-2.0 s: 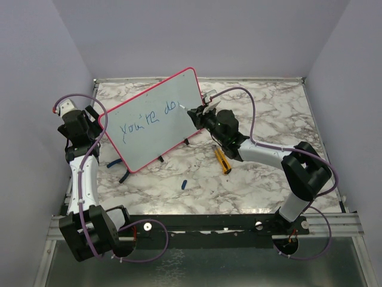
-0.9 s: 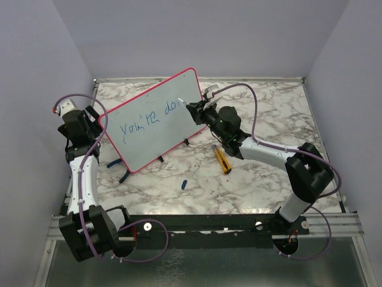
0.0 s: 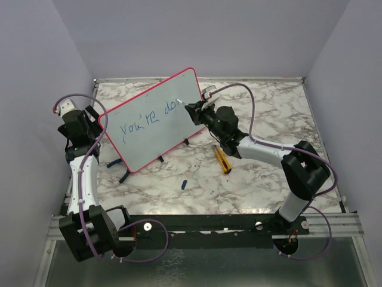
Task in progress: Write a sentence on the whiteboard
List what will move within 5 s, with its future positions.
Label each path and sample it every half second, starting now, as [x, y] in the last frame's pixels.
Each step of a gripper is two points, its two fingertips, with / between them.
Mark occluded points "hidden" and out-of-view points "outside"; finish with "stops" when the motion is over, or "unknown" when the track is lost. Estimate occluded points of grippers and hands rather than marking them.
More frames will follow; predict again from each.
white marker pen: [186, 106] [190, 106] [190, 106] [189, 108] [190, 109] [190, 109] [190, 105] [190, 104] [191, 106] [194, 109] [197, 108]
robot's right gripper: [186, 105]/[188, 104] [190, 106]/[191, 105] [190, 106]/[192, 105] [189, 106]/[191, 106] [190, 110]/[192, 109] [190, 109]/[191, 109] [189, 104]/[191, 103] [191, 103]/[193, 102] [191, 104]/[193, 104] [192, 108]/[194, 107] [199, 106]/[201, 106]

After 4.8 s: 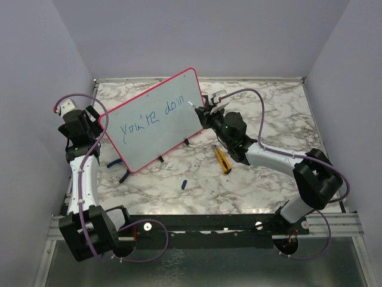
white marker pen: [196, 109] [198, 107] [197, 104] [196, 100] [195, 103] [195, 105] [196, 101] [196, 100] [198, 110] [196, 112] [203, 110]
robot's right gripper: [197, 108]/[199, 107] [199, 106]/[200, 105] [198, 102]/[200, 101] [196, 100]/[197, 99] [194, 102]/[195, 101] [195, 104]/[197, 103] [196, 101]/[198, 100] [196, 100]/[198, 100] [198, 109]/[199, 108] [195, 112]/[196, 111] [200, 114]/[201, 114]

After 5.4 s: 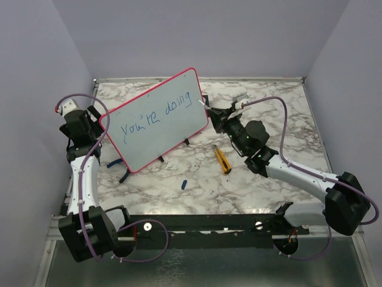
white marker pen: [208, 109] [200, 127] [170, 146] [166, 142] [163, 141] [161, 141] [162, 141] [163, 142] [163, 141] [163, 141] [165, 145]
robot's right gripper: [208, 109]/[210, 108] [200, 127]/[201, 126] [170, 144]/[171, 143] [165, 142]/[166, 141] [162, 139]/[164, 137] [160, 140]/[161, 139] [162, 143]/[163, 141] [163, 140]/[165, 139] [163, 139]/[164, 138] [163, 139]/[164, 138] [168, 145]/[169, 144]

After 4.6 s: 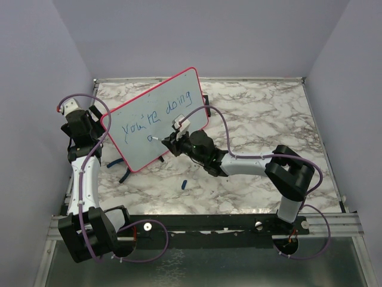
white marker pen: [163, 141] [166, 146] [164, 150] [168, 139] [168, 137] [165, 138] [165, 139] [168, 142] [166, 140] [165, 139] [168, 137]
robot's right gripper: [163, 139]/[165, 138] [168, 146]/[169, 145] [163, 149]/[164, 148] [168, 137]/[169, 136] [168, 136]/[169, 135] [164, 136]/[166, 135] [165, 137]/[166, 136] [167, 141]/[169, 140] [166, 138]/[167, 137] [166, 137]/[167, 135] [168, 135]/[169, 134]

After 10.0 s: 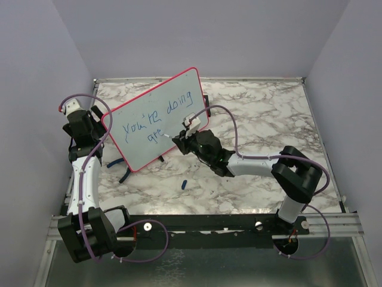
white marker pen: [174, 139] [176, 135] [177, 134] [177, 133] [177, 134] [177, 135] [175, 136] [175, 134] [176, 133] [177, 134] [181, 135]

